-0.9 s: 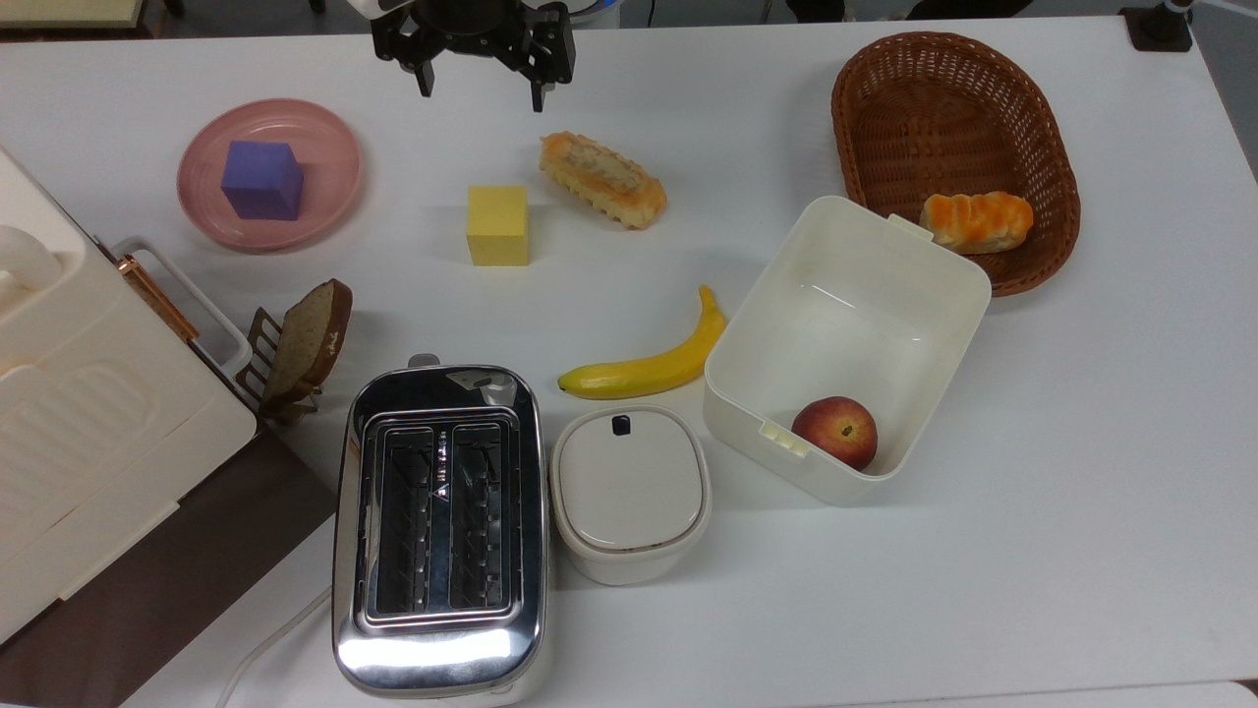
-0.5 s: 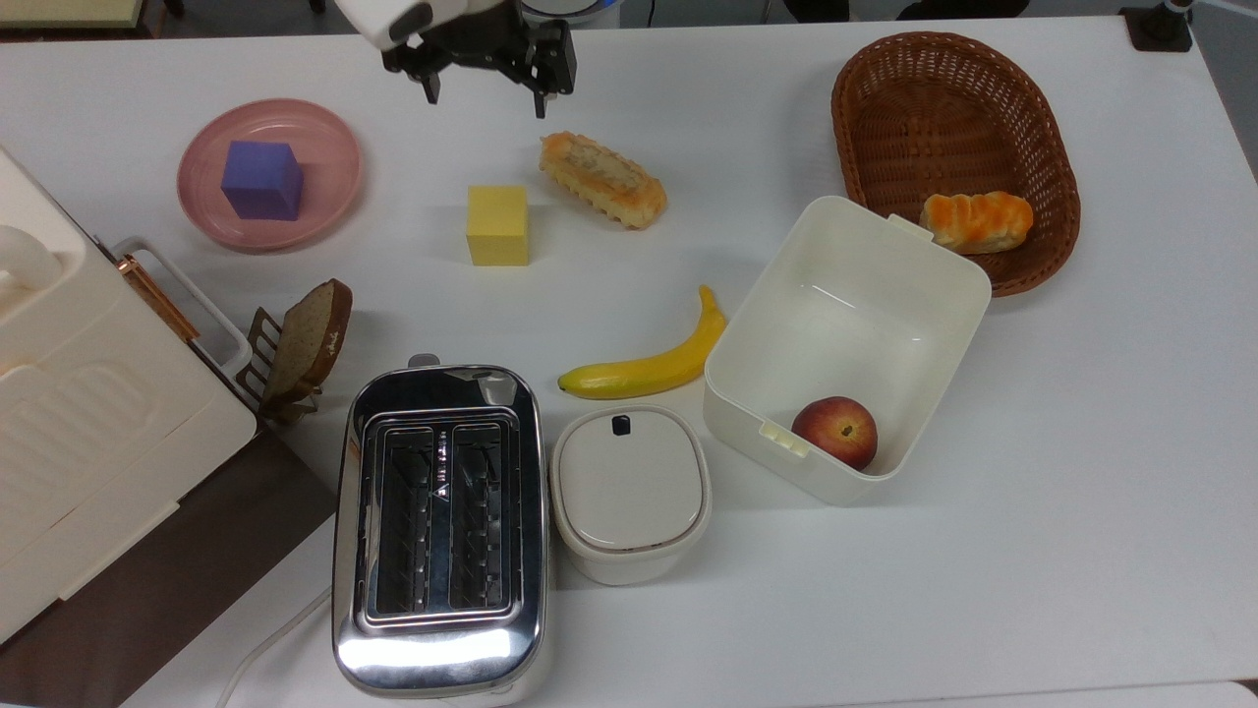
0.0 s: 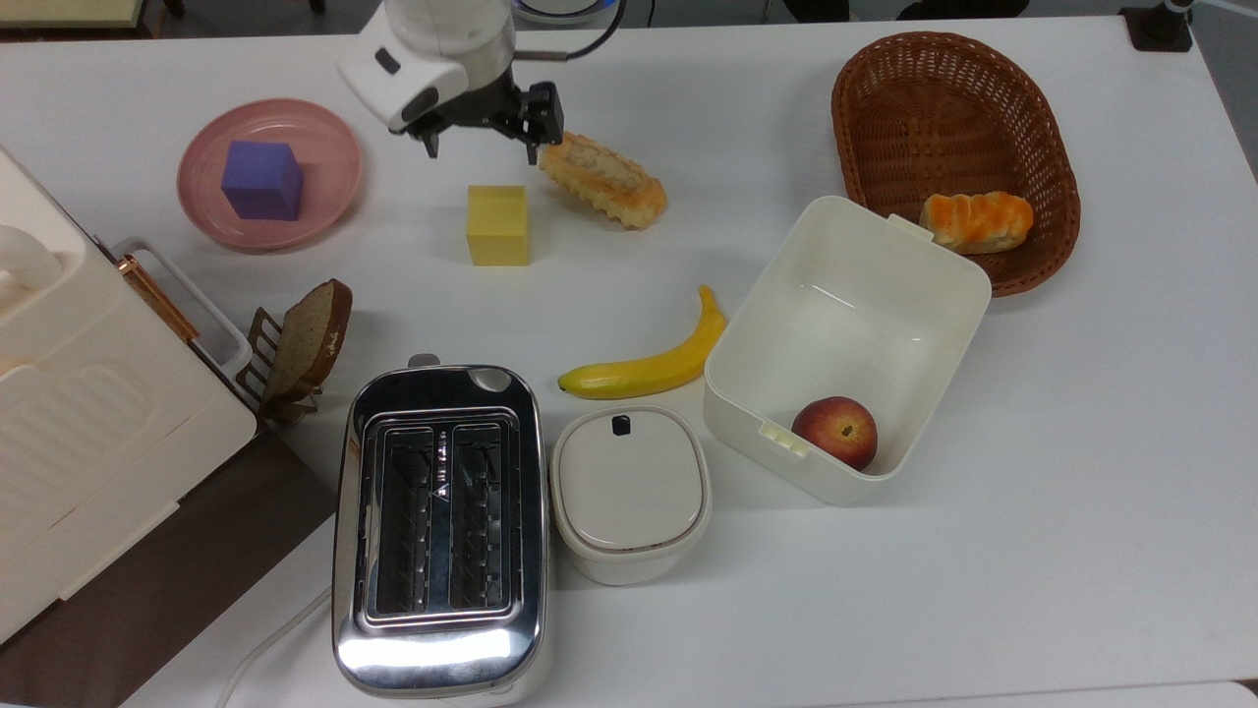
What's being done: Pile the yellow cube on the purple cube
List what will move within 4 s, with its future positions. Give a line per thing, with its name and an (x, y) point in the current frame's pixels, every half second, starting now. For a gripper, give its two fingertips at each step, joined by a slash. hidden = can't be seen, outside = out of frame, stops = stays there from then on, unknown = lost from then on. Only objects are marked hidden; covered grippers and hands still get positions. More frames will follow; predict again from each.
yellow cube: (497, 224) (497, 224) (496, 225) (478, 198) (291, 130) (239, 130) (241, 141) stops
gripper: (439, 151)/(530, 156) (446, 190)/(530, 191) (458, 214)/(535, 215) (454, 185)/(506, 185) (275, 123)/(328, 125) (215, 116)/(266, 118) (215, 132)/(264, 135) (182, 122)/(268, 126) (260, 87)/(356, 87)

